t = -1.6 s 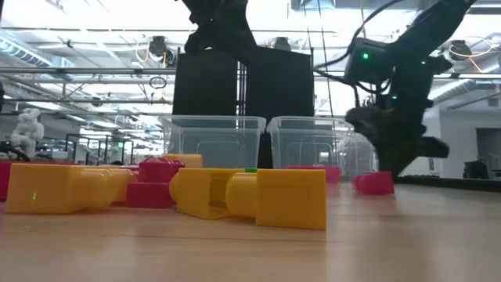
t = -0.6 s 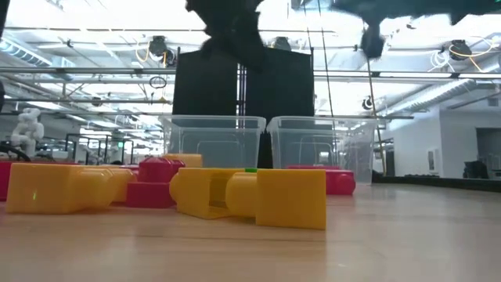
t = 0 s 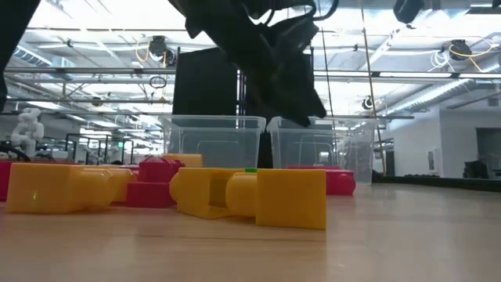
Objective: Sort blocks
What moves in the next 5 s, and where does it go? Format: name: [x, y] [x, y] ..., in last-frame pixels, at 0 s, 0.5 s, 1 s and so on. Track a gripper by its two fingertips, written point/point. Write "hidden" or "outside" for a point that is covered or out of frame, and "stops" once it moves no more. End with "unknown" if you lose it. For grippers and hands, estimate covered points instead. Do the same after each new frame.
red block: [337, 183] [337, 183] [337, 183] [341, 141] [345, 99] [332, 124] [318, 149] [311, 165] stops
robot's left gripper: [312, 122]/[324, 113] [316, 162]/[336, 162] [321, 180]/[336, 187] [339, 176]/[342, 176] [344, 98]/[344, 98] [300, 97]/[300, 97] [301, 111]/[304, 110] [290, 63]/[296, 59] [239, 101]/[238, 97] [217, 139]/[215, 139] [206, 168]/[205, 170]

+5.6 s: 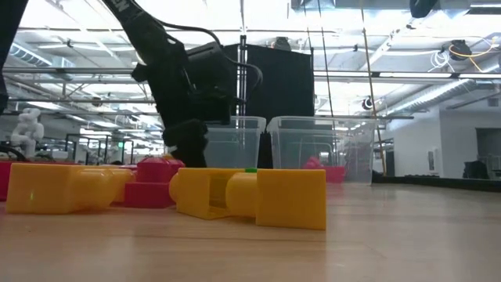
red block: hidden [233, 133] [272, 64] [281, 87] [287, 98] [287, 132] [287, 164] stops
robot's left gripper: [205, 187]/[205, 190] [242, 136]/[244, 135] [272, 65]/[278, 63] [281, 85]/[287, 82] [285, 102]/[291, 100] [289, 85]/[302, 79] [253, 81]/[258, 78] [183, 123]/[185, 124] [172, 144]/[179, 147] [170, 159]/[178, 163] [169, 172]/[172, 174]

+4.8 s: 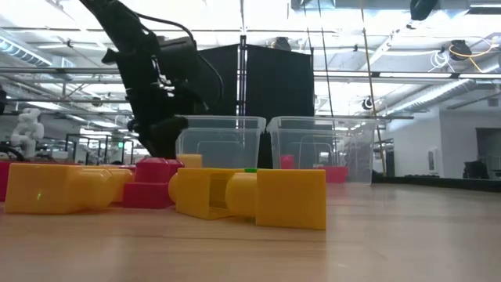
yellow block: hidden hidden hidden [218, 89] [206, 124] [207, 130] hidden hidden hidden hidden hidden
robot's left gripper: [168, 168]/[174, 171] [176, 165]/[179, 166] [219, 110]/[224, 107] [211, 88]/[217, 89] [202, 124]/[207, 124] [207, 123]/[215, 124] [220, 54]/[228, 50] [158, 95]/[166, 94] [159, 154]/[167, 157] [157, 188]/[162, 196] [184, 165]/[187, 166]

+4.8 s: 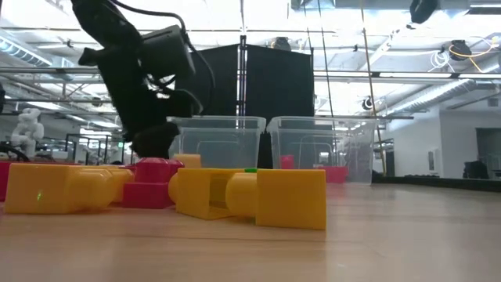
yellow block: hidden [218, 113] [228, 89] [227, 128] hidden hidden hidden hidden hidden hidden hidden
yellow block: hidden hidden hidden hidden hidden hidden hidden hidden [254, 167] [323, 185] [323, 185]
robot's left gripper: [168, 178]/[171, 180] [220, 115]/[224, 116] [228, 91]/[233, 91] [227, 131]/[231, 130] [227, 132]/[238, 131] [254, 30]/[263, 24] [272, 72]/[278, 69] [263, 138]/[267, 140] [246, 163]/[247, 169] [251, 176]/[252, 182] [264, 163]/[266, 164]

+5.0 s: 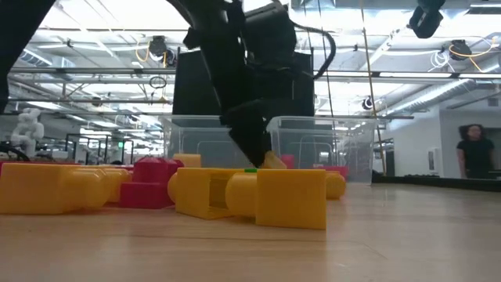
yellow block: [270, 170] [280, 172] [280, 172] [280, 172] [283, 172] [283, 172] [272, 70] [230, 100] hidden hidden hidden
robot's left gripper: [264, 163]/[266, 164] [285, 106]/[288, 106] [282, 113]/[290, 107] [287, 134]/[296, 131] [279, 185]/[285, 193] [285, 178]/[287, 181] [274, 74]/[278, 75] [234, 103]/[238, 104] [230, 128]/[239, 130] [259, 57]/[267, 53] [313, 61]/[309, 57]
robot's right gripper: outside outside outside outside outside outside outside outside outside/[389, 1] stops

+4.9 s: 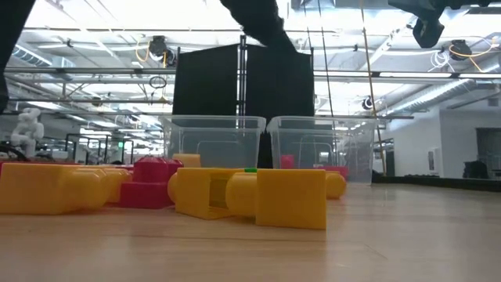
yellow block: [323, 185] [323, 185] [324, 185] [318, 184] [306, 149] [292, 104] [278, 60] [247, 80] [224, 110] [221, 124] [221, 134]
robot's left gripper: [299, 54]/[296, 51] [353, 121]/[341, 124] [353, 181]/[340, 194] [330, 190]/[321, 198] [324, 196]/[322, 198] [341, 151]/[342, 153] [301, 58]/[305, 59] [231, 72]/[236, 74] [230, 112]/[234, 114] [229, 130]/[232, 132] [225, 138]/[230, 139]
robot's right gripper: outside/[388, 3] outside/[391, 14] [398, 2]/[393, 20] [399, 0]/[394, 19] [399, 0]/[394, 18] [399, 0]/[394, 18] outside/[392, 12] stops

